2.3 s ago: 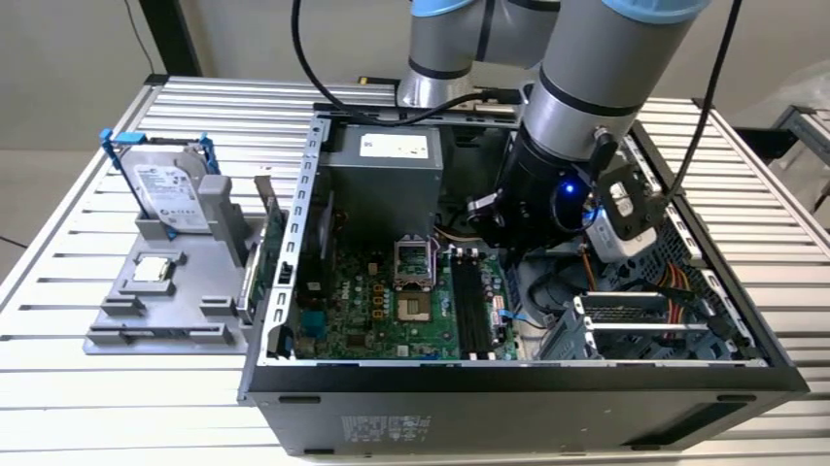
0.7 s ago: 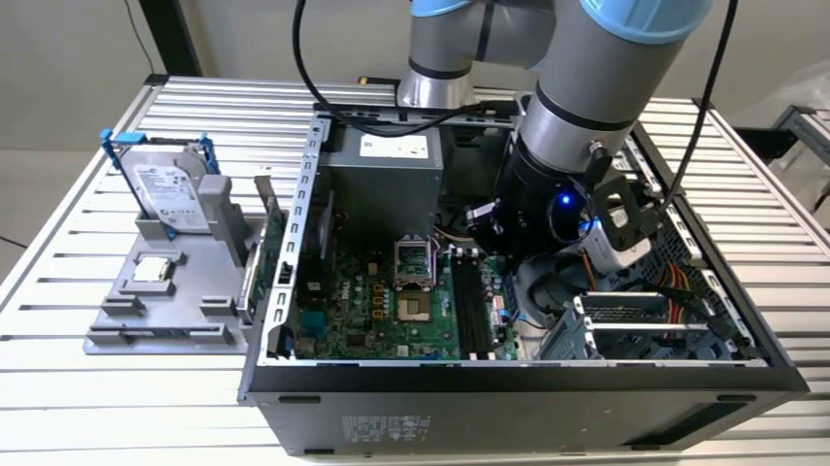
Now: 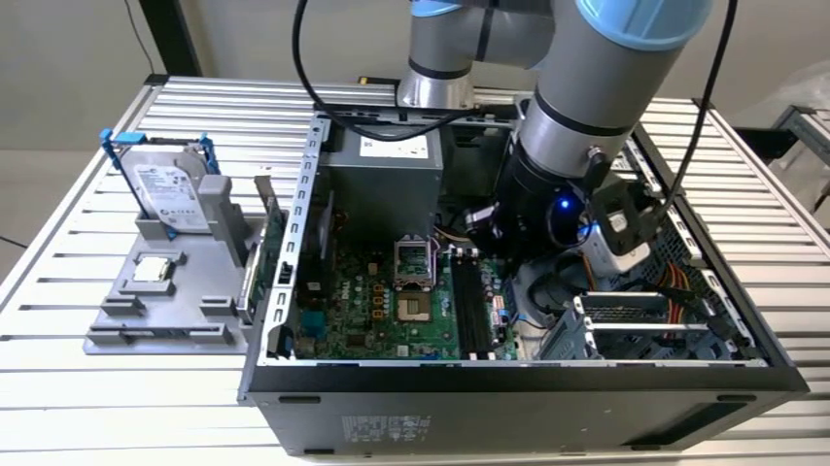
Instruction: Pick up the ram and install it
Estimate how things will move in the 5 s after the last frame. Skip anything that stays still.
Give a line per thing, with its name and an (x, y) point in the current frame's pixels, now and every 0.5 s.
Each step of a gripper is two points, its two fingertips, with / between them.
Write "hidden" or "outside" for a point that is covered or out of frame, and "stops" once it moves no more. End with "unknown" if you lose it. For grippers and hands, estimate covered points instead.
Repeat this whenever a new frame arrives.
RAM stick: (507, 282) (505, 285) (503, 289) (501, 291) (499, 292) (497, 294) (496, 295) (495, 296) stops
gripper: (506, 273)/(506, 273) (504, 276)/(504, 276) (503, 280)/(503, 280) (502, 282)/(502, 282) (500, 284)/(500, 284) (498, 285)/(498, 285) (497, 287)/(497, 287) (496, 288)/(496, 288) stops

